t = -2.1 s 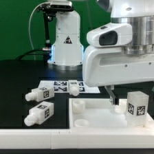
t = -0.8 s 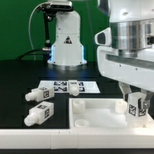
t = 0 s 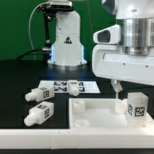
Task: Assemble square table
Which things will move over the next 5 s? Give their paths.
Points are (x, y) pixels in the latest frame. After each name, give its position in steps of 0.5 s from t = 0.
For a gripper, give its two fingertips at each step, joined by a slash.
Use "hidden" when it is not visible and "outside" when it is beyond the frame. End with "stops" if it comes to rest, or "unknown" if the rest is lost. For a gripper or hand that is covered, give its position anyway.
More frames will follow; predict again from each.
gripper: (124, 99)/(153, 105) (123, 103)/outside (130, 104)/(148, 104) (131, 102)/(145, 105) (133, 102)/(142, 106) (139, 102)/(139, 106) (139, 100)/(139, 108) (139, 79)/(142, 86) (138, 80)/(142, 86) (118, 76)/(136, 80) (103, 80)/(127, 82)

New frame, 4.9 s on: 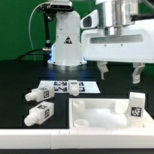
white table leg with tags: (74, 88) (74, 88) (74, 88) (74, 88) (74, 88) (74, 88) (79, 88) (87, 86) (92, 88) (97, 89) (102, 91)
gripper: (109, 79)/(132, 82) (98, 82)/(123, 84) (83, 85)/(107, 85) (74, 84)/(96, 83) (67, 85)/(88, 85) (65, 89)/(85, 89) (77, 90)/(86, 89) (88, 88)/(94, 86) (108, 88)/(110, 86) (107, 88)/(105, 86) (109, 91)/(103, 89)

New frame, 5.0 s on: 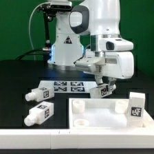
white table leg with tags: (102, 91) (107, 91) (104, 93) stops
gripper: (109, 91)/(103, 89) (113, 90)/(105, 91) (117, 87)/(98, 88) (122, 73)/(106, 75) (126, 75)/(117, 76) (119, 80)/(122, 80) (114, 82)/(131, 80) (100, 86)/(124, 85) (97, 85)/(120, 86) (90, 84)/(112, 86) (93, 86)/(116, 87)

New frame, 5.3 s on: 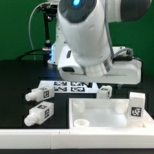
white table leg with tags: (104, 93) (104, 93) (104, 93) (105, 92) (102, 91) (98, 84) (97, 73) (98, 74) (95, 82) (87, 91) (81, 99)
gripper: (92, 86)/(115, 87) (90, 88)/(113, 89) (87, 90)/(107, 94) (92, 90)/(112, 93) (97, 91)/(106, 93) (91, 76)/(101, 76) (90, 73)/(101, 73) (94, 66)/(107, 65) (87, 77)/(102, 76) (82, 85)/(96, 84) (75, 91)/(89, 91)

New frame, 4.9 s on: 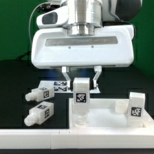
white table leg with tags: (81, 98) (81, 104) (81, 107) (81, 107) (81, 107) (81, 107) (82, 107) (84, 108) (85, 108) (84, 108) (83, 108)
gripper: (75, 90)/(89, 90) (73, 98)/(87, 98) (75, 99)/(89, 99) (69, 97)/(101, 96) (61, 101)/(94, 100) (71, 100)/(85, 101) (72, 99)/(79, 103) (72, 98)/(78, 105) (68, 98)/(97, 103) (71, 100)/(97, 101) (76, 100)/(90, 102)

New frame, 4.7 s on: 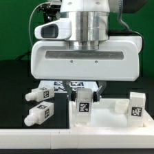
gripper: (74, 101)/(93, 101) (75, 100)/(87, 103) (75, 100)/(79, 104) (71, 99)/(96, 104) (68, 101)/(100, 101) (75, 101)/(92, 101) (76, 100)/(86, 103) (77, 100)/(79, 104) (73, 100)/(96, 106) (69, 103)/(100, 104) (76, 104)/(93, 105)

